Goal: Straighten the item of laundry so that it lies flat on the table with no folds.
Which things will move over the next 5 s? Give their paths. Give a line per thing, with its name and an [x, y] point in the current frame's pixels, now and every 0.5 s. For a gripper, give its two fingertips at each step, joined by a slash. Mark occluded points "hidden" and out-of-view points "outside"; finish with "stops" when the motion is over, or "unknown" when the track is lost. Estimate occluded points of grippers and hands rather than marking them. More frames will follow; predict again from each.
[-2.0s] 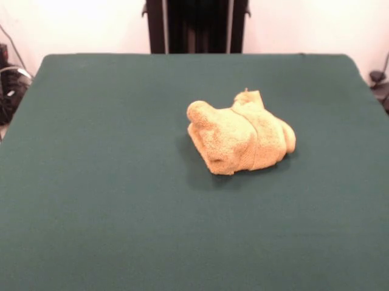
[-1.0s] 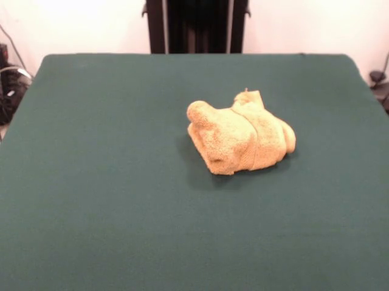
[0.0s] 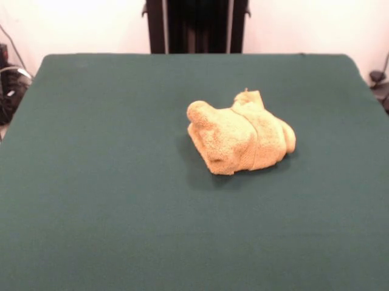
gripper: outside outside [262, 15]/[241, 13] [259, 25]/[238, 23] [254, 34]/[234, 32] [251, 39]/[231, 37] [250, 49]/[231, 46] [258, 56]/[238, 54] [262, 65]/[242, 63] [262, 74]/[241, 72] [262, 80]/[241, 78]

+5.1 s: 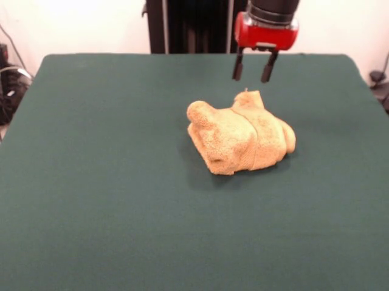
gripper: [262, 81]/[241, 79] [262, 82]/[241, 80] [253, 87]/[232, 85] [250, 97]/[229, 94] [248, 101]/[227, 99] [247, 108]/[226, 105] [246, 112]/[226, 110] [244, 112]/[227, 110] [236, 112]/[236, 112] stops

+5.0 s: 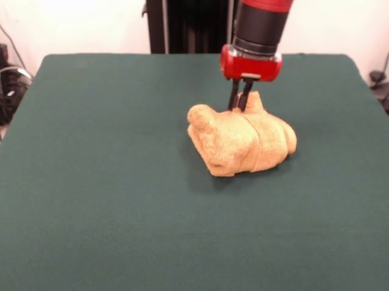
orange towel: [240, 138] [240, 136] [239, 129] [243, 129] [244, 123] [246, 115] [249, 124] [249, 139] [247, 142] stops
gripper: [237, 110]/[237, 110] [238, 96]/[238, 96] [240, 81]/[240, 81] [249, 82]/[249, 82] [254, 71]/[254, 71] [263, 55]/[263, 55] [271, 76]/[271, 76] [266, 105]/[266, 105] [257, 106]/[257, 106] [257, 109]/[257, 109] [259, 115]/[259, 115]

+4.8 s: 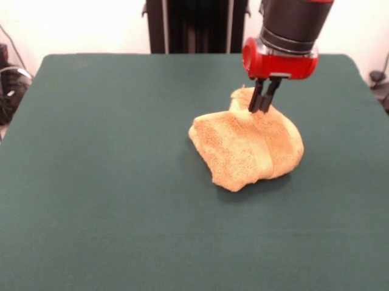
orange towel: [247, 143] [248, 144] [269, 173] [275, 178] [279, 183] [282, 202] [286, 218] stops
gripper: [258, 111]/[258, 111] [275, 127]/[275, 127] [308, 135]/[308, 135] [314, 135]/[314, 135] [316, 133]/[316, 133] [335, 134]/[305, 131] [344, 133]/[311, 130] [347, 132]/[313, 129] [358, 128]/[326, 125] [326, 126]/[299, 124] [292, 129]/[268, 127]

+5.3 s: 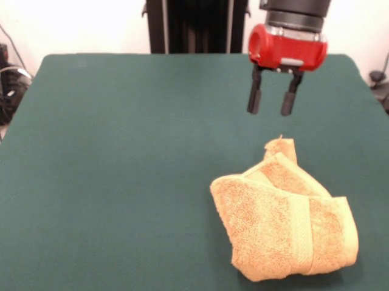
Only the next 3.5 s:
gripper: [282, 113]/[257, 112] [260, 97]/[236, 95] [257, 97]/[234, 95] [271, 95]/[248, 93] [252, 99]/[228, 96] [245, 98]/[219, 96] [269, 89]/[245, 88] [283, 88]/[260, 87]

